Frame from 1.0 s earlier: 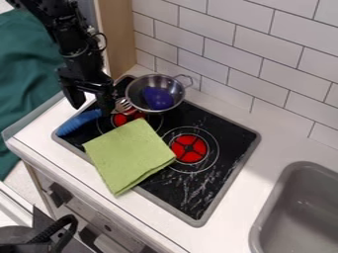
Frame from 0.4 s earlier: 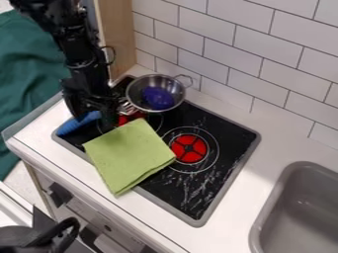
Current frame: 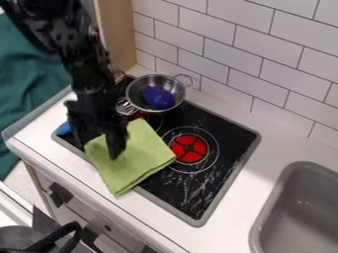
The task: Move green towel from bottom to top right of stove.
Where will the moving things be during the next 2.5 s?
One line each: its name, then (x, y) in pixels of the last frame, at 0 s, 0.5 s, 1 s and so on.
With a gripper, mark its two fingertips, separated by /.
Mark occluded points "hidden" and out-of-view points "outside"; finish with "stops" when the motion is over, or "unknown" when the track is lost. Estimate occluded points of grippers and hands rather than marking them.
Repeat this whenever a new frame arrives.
green towel: (128, 155) (147, 157) (166, 158) (187, 159) (214, 159) (217, 151)
black robot gripper: (83, 147)/(114, 159) (107, 153)/(140, 167) (132, 158)/(165, 175) (157, 163)/(192, 181) (185, 167)/(222, 179) (189, 159)/(225, 168)

